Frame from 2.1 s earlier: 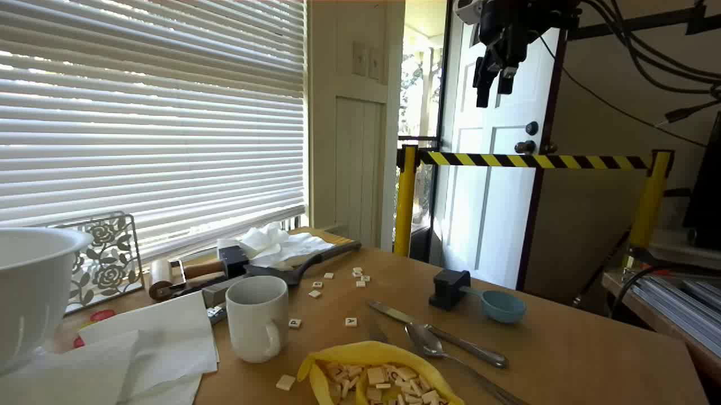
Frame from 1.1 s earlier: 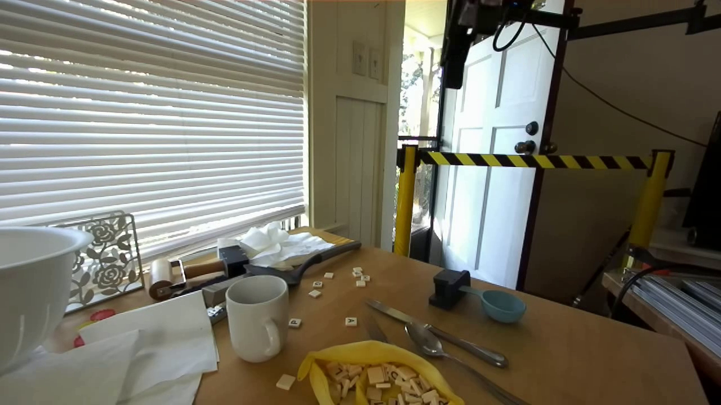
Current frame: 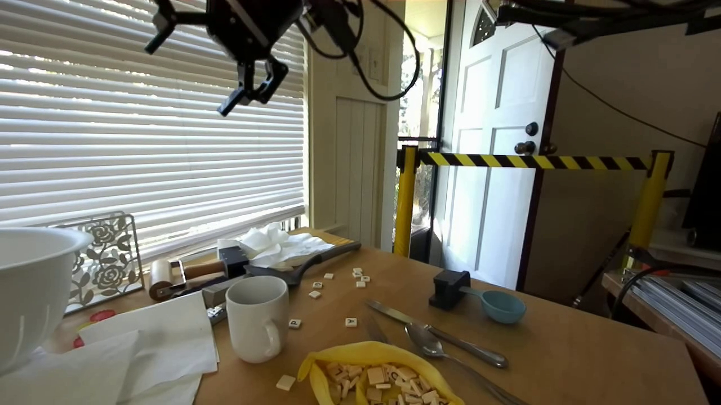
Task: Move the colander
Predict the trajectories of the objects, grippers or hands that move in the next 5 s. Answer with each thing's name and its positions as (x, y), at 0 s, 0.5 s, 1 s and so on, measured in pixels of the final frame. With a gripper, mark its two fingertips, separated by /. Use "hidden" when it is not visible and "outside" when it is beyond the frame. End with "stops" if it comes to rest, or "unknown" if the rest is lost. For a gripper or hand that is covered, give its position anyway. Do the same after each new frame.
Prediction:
gripper: (220, 111)/(152, 55) (199, 154)/(133, 108) (199, 148)/(133, 101) (159, 151)/(81, 93) (139, 202)/(60, 154) (115, 230)/(35, 184) (110, 248)/(32, 207) (120, 258)/(45, 224) (131, 268)/(60, 243) (120, 271)/(74, 258) (118, 276)/(52, 258)

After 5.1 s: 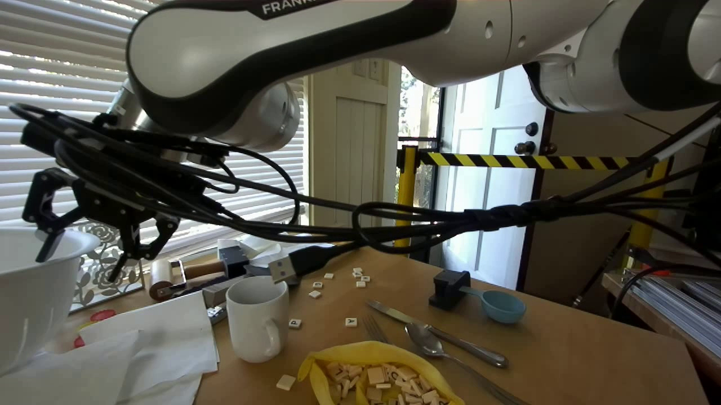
white plastic colander: (30, 292) (24, 288) (16, 286) (2, 231) hidden (36, 160) (105, 205) (138, 219) (142, 244) (104, 283) (83, 316)
gripper: (111, 277)/(47, 259) (67, 274)/(45, 267) (36, 248)/(24, 243) outside outside (114, 137)/(108, 131) (211, 162)/(206, 158) (240, 170)/(236, 165) (243, 174)/(239, 169) (196, 190)/(191, 184) (169, 223)/(163, 218)

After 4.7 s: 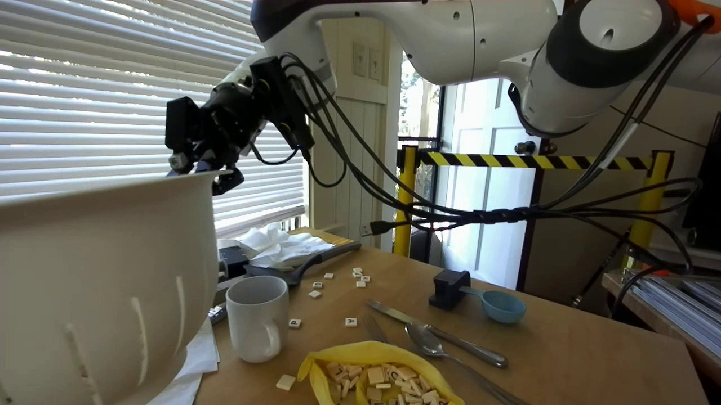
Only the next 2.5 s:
white plastic colander: (88, 297) (81, 325) (88, 334) (102, 335) stops
gripper: (179, 199)/(174, 193) (173, 233)/(168, 229) (184, 250)/(179, 247) (203, 259)/(182, 246) (204, 188)/(156, 149) (229, 122)/(175, 88)

